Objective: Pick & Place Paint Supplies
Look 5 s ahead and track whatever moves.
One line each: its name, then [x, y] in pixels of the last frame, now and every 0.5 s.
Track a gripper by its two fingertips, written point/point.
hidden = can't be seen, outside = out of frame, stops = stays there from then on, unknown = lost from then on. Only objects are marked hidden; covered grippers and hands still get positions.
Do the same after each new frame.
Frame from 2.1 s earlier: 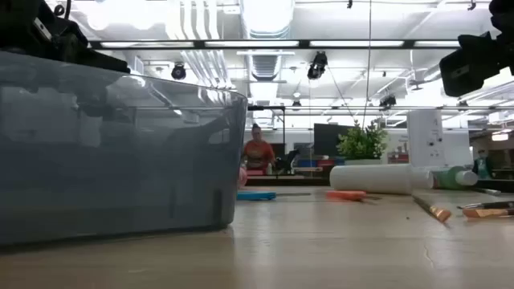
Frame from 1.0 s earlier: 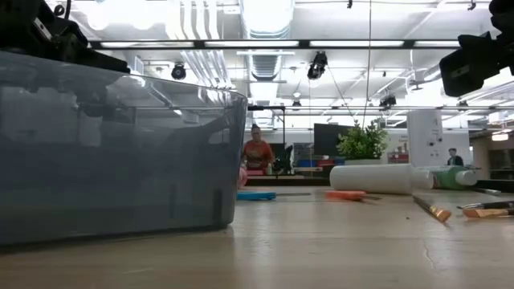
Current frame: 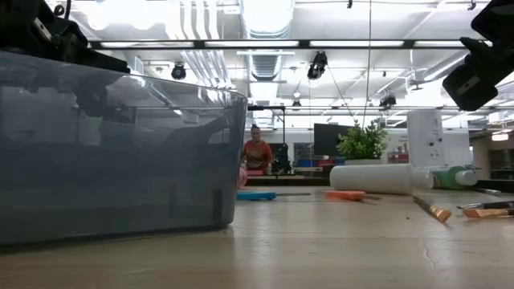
white paint bottle: [379, 179] [379, 179] [379, 179] [379, 179] [379, 179] [379, 179] [379, 179] [379, 179] [379, 179] [375, 179] [369, 178]
robot's right gripper: [489, 17]/[463, 43] [483, 5]/[458, 31] [442, 7]/[426, 27] outside/[400, 17] [377, 38]/[380, 46] [369, 106]/[374, 105] [374, 129]/[378, 128] [375, 140]/[385, 138] [375, 165]/[386, 158] [370, 177]/[382, 171] [373, 184]/[388, 180]

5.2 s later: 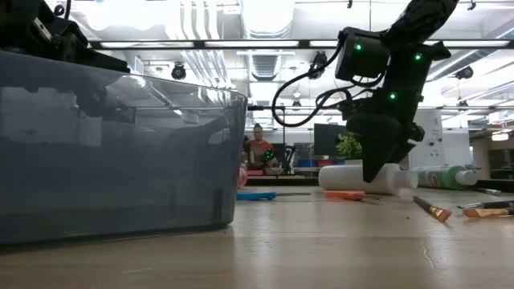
white paint bottle: [366, 178] [365, 178] [344, 154] [317, 114] [258, 35] [175, 31] [157, 61] [139, 92] [120, 122] [116, 132] hidden
robot's right gripper: [366, 182]/[380, 179] [369, 182]/[378, 180] [362, 174]/[372, 172] [324, 111]/[327, 118] [281, 29]/[275, 42] [208, 46]/[203, 48] [171, 92]/[167, 87] [149, 122]/[147, 114] [146, 130]/[143, 123] [146, 132]/[144, 126] [146, 135]/[144, 126]

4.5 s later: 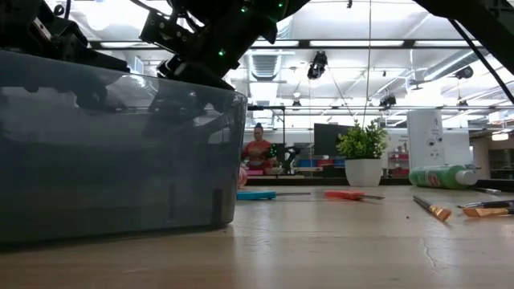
robot's right gripper: [146, 132]/[144, 126] [146, 135]/[144, 126] [150, 125]/[149, 115] [209, 106]/[213, 104] [303, 72]/[315, 78] [368, 82]/[388, 84] [394, 117]/[417, 112] [424, 143]/[448, 135] [432, 160]/[457, 152] [431, 170]/[458, 165] [441, 187]/[469, 181]

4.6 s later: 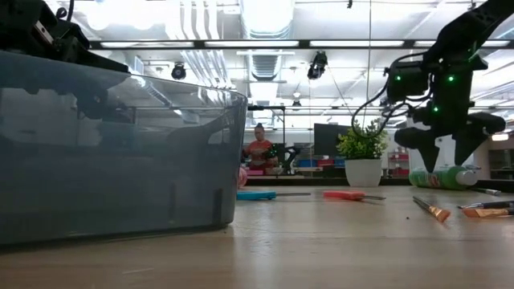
green paint bottle: [442, 177] [439, 177] [437, 177] [434, 177] [434, 177] [434, 177] [433, 176] [415, 169] [374, 135] [335, 75] [275, 45]
robot's right gripper: [431, 172]/[458, 167] [440, 190]/[468, 183] [430, 188]/[458, 182] [430, 189]/[459, 184] [433, 188]/[454, 185] [433, 189]/[455, 185] [431, 187]/[452, 183] [412, 177]/[432, 177] [379, 150]/[393, 158] [345, 76]/[344, 94] [289, 45]/[284, 56]

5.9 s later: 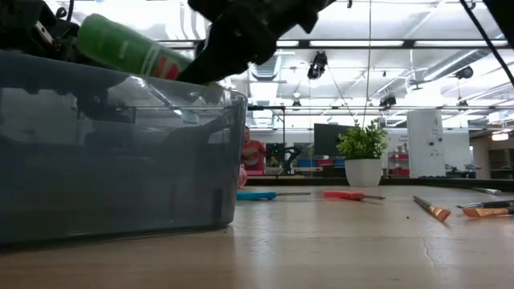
green paint bottle: [145, 59] [112, 111] [108, 149] [108, 154] [106, 179] [104, 189] hidden hidden hidden hidden hidden
robot's right gripper: [176, 84]/[173, 88] [149, 129]/[148, 129] [145, 145]/[145, 145] [145, 146]/[147, 147] [143, 143]/[146, 146] [142, 141]/[146, 144] [143, 123]/[150, 125] [176, 123]/[188, 118] [194, 121]/[213, 117] [202, 123]/[216, 127] [203, 136]/[214, 141]

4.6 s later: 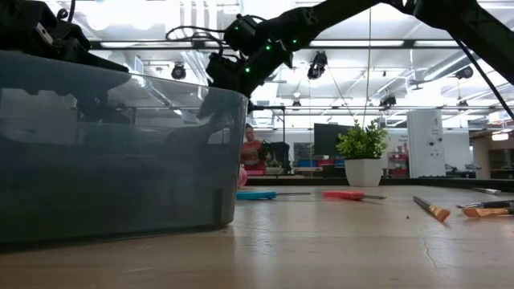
pink paint bottle: [225, 177] [225, 177] [225, 177] [225, 177] [232, 177] [242, 177] [253, 177] [254, 177] [247, 177] [247, 177] [253, 177]
robot's right gripper: [196, 115]/[208, 122] [203, 140]/[215, 145] [217, 147]/[231, 150] [190, 134]/[211, 147] [185, 161]/[209, 170] [192, 168]/[216, 175] [231, 128]/[249, 129] [261, 116]/[277, 118] [265, 133]/[280, 139] [259, 161]/[276, 165] [252, 154]/[269, 155]

